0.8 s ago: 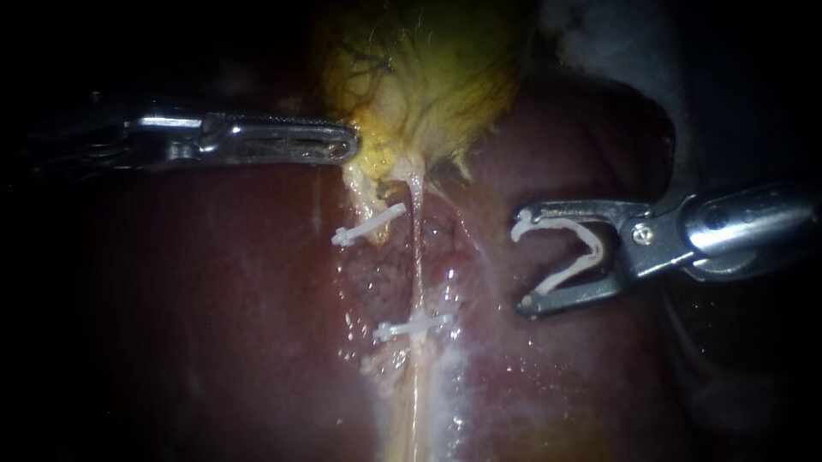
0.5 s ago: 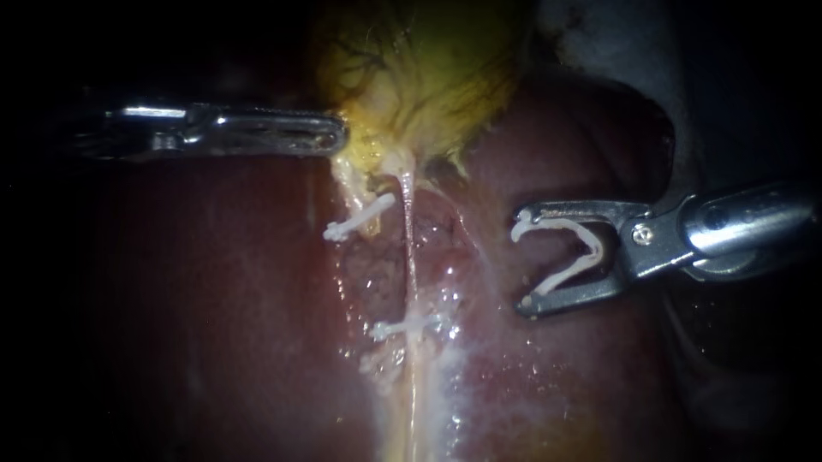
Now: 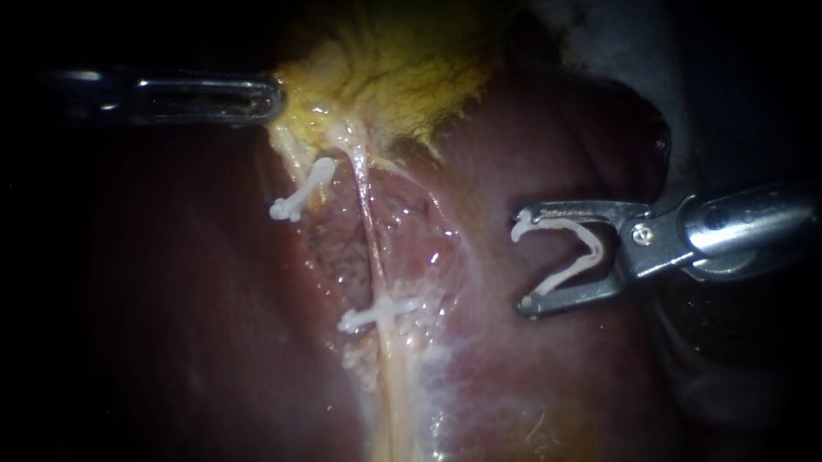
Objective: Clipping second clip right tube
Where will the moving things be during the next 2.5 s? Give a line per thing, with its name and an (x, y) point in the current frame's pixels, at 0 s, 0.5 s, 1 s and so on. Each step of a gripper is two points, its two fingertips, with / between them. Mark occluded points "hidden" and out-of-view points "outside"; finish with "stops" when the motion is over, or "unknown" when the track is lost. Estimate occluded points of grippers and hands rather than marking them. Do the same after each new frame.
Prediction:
white polymer clip: (560, 253) (534, 269) (465, 268) (420, 279) (389, 299) (365, 314)
right gripper: (518, 216)/(519, 309) (489, 232)/(495, 325) (427, 235)/(424, 316) (381, 252)/(380, 323) (347, 278)/(353, 342) (320, 299)/(331, 357)

